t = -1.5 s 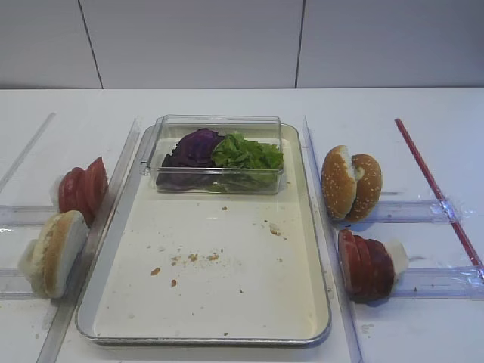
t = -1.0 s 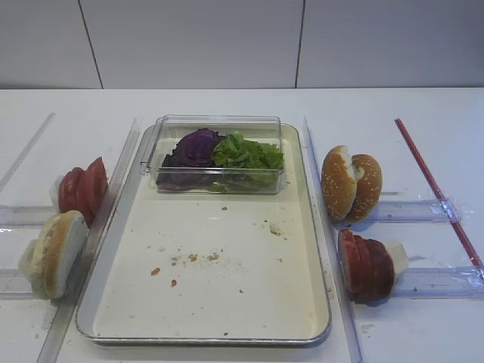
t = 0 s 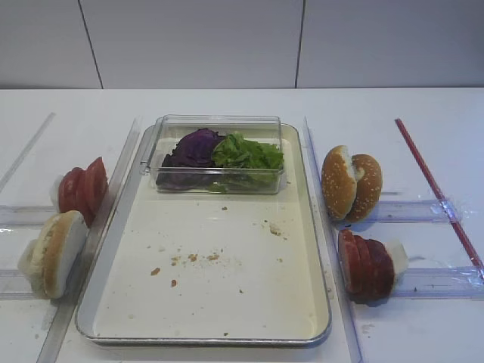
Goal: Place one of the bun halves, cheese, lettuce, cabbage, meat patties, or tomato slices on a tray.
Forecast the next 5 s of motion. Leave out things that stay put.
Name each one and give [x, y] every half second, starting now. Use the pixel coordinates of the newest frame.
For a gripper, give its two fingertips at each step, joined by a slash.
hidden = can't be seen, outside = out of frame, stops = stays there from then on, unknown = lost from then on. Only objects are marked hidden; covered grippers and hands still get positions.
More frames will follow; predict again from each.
plain bottom bun half: [65, 254] [65, 254] [65, 254] [65, 254] [65, 254] [65, 253] [65, 251] [64, 249] [72, 244] [97, 249] [170, 257]
robot's left gripper: outside outside outside [21, 232]/[58, 236] [56, 235]/[91, 239] [67, 237]/[91, 241] [67, 236]/[79, 238] [65, 233]/[76, 235] [65, 222]/[77, 223] [90, 230]/[101, 230] [161, 235]/[171, 234]

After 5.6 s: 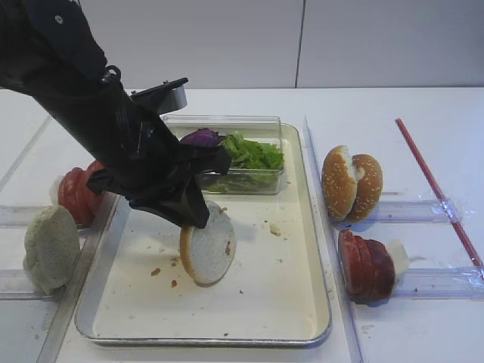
plain bottom bun half: [208, 243] [206, 243] [200, 244] [193, 249] [188, 253] stops
robot's left gripper: [200, 225]/[208, 224] [201, 225]/[209, 224] [189, 227]/[217, 221] [177, 235]/[209, 229] [170, 235]/[202, 231] [149, 196]/[183, 196] [122, 145]/[157, 148] [9, 118]/[48, 117] outside outside outside

